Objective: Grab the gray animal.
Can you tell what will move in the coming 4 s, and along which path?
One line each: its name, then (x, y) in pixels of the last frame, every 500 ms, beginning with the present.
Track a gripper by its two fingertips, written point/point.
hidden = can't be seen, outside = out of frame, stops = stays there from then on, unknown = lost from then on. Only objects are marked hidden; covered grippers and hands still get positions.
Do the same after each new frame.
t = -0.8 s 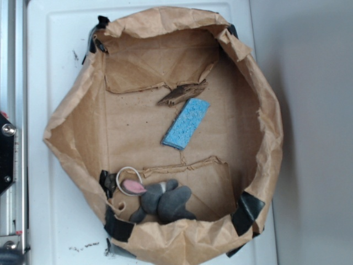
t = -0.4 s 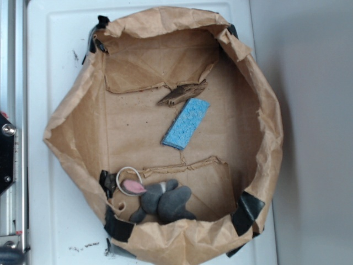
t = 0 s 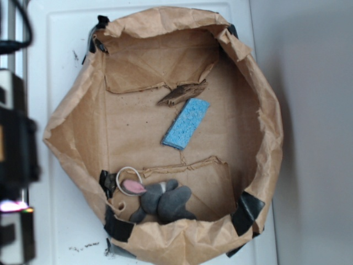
gray plush rabbit: (161, 202) (161, 202) (161, 202) (161, 202) (161, 202) (163, 204) (169, 203) (176, 202) (180, 201)
black robot gripper: outside outside (152, 96)/(150, 153) (156, 99)/(154, 154) (161, 130)/(157, 182) (166, 162)/(162, 205) (175, 170)/(169, 209) (185, 173)/(177, 208) (190, 174)/(182, 207)

